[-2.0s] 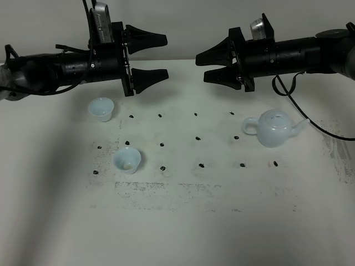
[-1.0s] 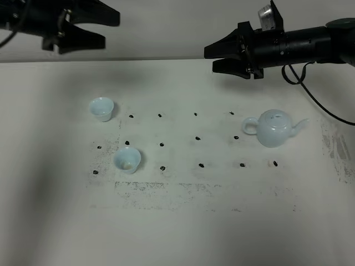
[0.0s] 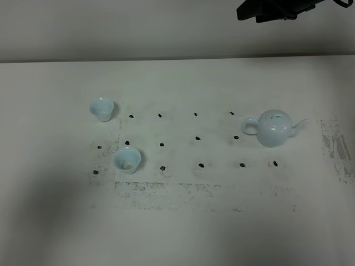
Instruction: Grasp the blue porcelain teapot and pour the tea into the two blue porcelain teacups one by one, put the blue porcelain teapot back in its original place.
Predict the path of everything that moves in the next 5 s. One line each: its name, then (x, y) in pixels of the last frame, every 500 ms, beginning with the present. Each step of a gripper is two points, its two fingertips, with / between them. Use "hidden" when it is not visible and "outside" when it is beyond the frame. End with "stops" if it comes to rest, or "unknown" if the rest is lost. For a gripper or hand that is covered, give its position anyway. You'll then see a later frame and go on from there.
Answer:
right gripper: (238, 15)/(256, 19) (241, 13)/(260, 18) (241, 14)/(260, 18) (245, 12)/(263, 15) (251, 9)/(270, 4) (233, 36)/(251, 22) (229, 76)/(244, 59) (240, 100)/(252, 82) (244, 113)/(255, 95) (245, 121)/(254, 104) (237, 120)/(248, 103)

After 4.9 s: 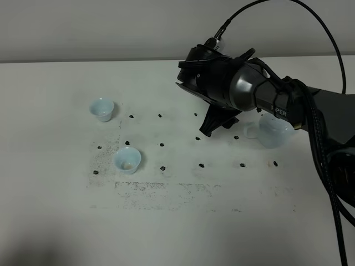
right gripper: (237, 121)/(247, 104) (240, 114)/(251, 97) (244, 118)/(255, 101) (242, 125)/(252, 108) (240, 129)/(251, 112) (241, 118)/(252, 101) (242, 120)/(254, 103) (253, 132)/(265, 116) (259, 139)/(271, 123) (256, 145)/(269, 128) (257, 146)/(271, 131)

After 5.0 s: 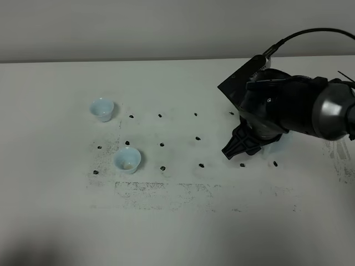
right gripper: (257, 146)/(271, 130) (256, 149)/(271, 134) (263, 150)/(278, 136) (270, 153)/(285, 140) (275, 154)/(291, 142) (280, 153)/(297, 142) (278, 156)/(295, 145) (279, 154)/(296, 144) (284, 151)/(302, 143) (282, 155)/(301, 148) (284, 152)/(302, 144)

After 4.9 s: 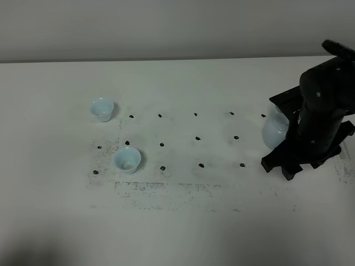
right gripper: (283, 155)/(302, 146) (285, 138)/(303, 129) (282, 139)/(300, 130) (283, 144)/(301, 134) (283, 143)/(300, 134) (282, 143)/(300, 133) (281, 142)/(299, 132) (284, 140)/(296, 134) (287, 139)/(294, 135) stops

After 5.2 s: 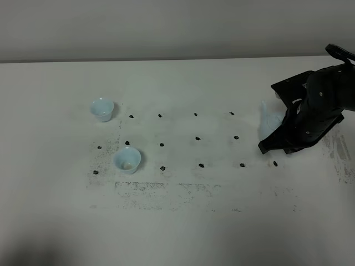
pale blue porcelain teapot: (276, 128) (273, 126) (272, 117) (258, 97) (230, 74) (169, 68) (140, 75) (123, 74) (123, 82) (116, 82) (113, 85)
right gripper: (287, 137)/(291, 136) (285, 135)/(288, 134) (286, 126)/(289, 124) (274, 106)/(277, 103) (249, 81)/(251, 78) (191, 70)/(191, 66) (162, 72)/(162, 68) (145, 69)/(144, 65) (144, 75)/(142, 71) (136, 73)/(135, 69) (132, 75)/(130, 71)

